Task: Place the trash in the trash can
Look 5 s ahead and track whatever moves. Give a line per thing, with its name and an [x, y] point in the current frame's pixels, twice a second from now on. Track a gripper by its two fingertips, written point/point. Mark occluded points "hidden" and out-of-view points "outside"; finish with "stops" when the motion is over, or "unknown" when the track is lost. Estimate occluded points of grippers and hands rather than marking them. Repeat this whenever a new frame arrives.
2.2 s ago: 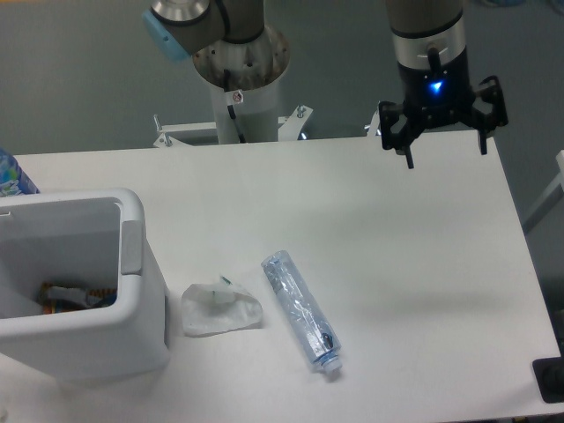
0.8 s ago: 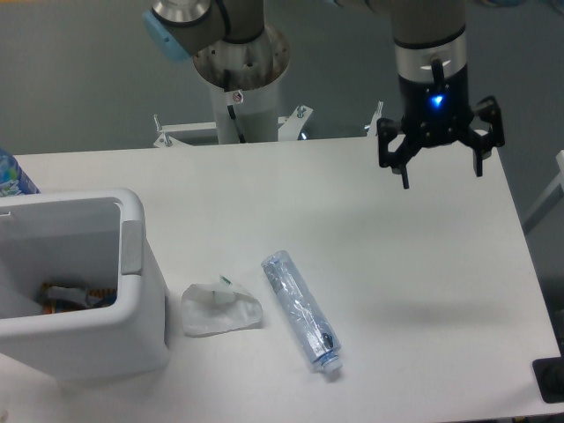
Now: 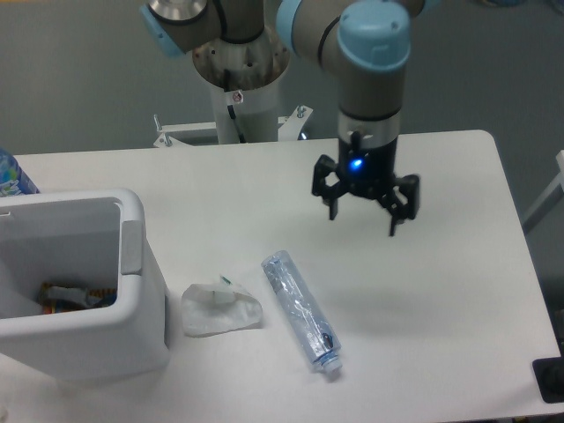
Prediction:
crumpled white plastic wrapper: [220, 308] [220, 308] [220, 308] [220, 308] [223, 314] [228, 323] [267, 359] [319, 361] [289, 310] [195, 274] [113, 266]
gripper: [387, 235]/[332, 219] [330, 263]/[292, 232] [256, 294]/[227, 258] [231, 310]/[208, 273] [222, 301]/[213, 287] [219, 300]/[219, 300] [243, 340]/[243, 340] [305, 358]/[305, 358] [285, 292]/[285, 292] [142, 242]/[142, 242] [47, 224]/[42, 223]

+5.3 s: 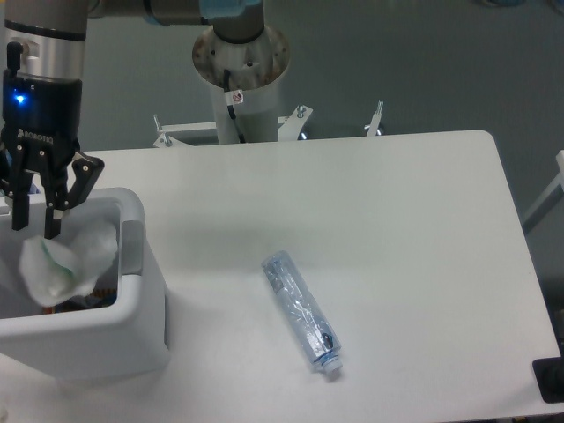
crumpled white plastic wrapper: [68, 262] [79, 287] [81, 293] stops
gripper: [56, 236]/[12, 224] [71, 231]/outside [283, 250]/[210, 255] [425, 238]/[366, 259] [440, 313]/[390, 335] [394, 348]/[349, 366] [366, 372]/[319, 389] [354, 373]/[308, 389] [346, 375]/[320, 384] [345, 371]/[326, 378] [349, 372]/[335, 377]

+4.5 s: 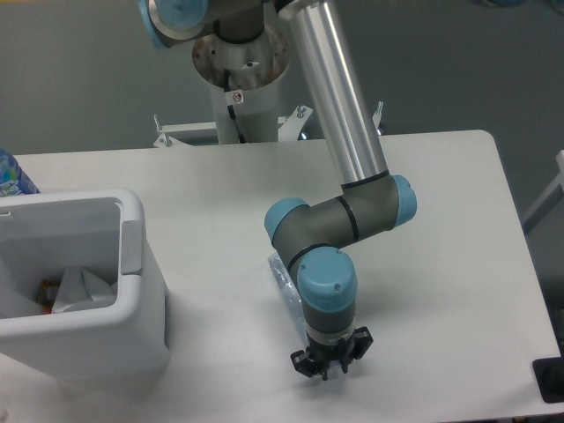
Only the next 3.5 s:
clear plastic bottle: [305, 311] [310, 308] [344, 304] [268, 291] [151, 257] [45, 250] [47, 290] [46, 301]
gripper: [345, 371]/[326, 378] [349, 372]/[335, 377] [396, 375]/[380, 381] [348, 371]/[327, 378] [184, 312]/[156, 315] [4, 323]/outside [25, 316]/outside [279, 303]/[194, 324]

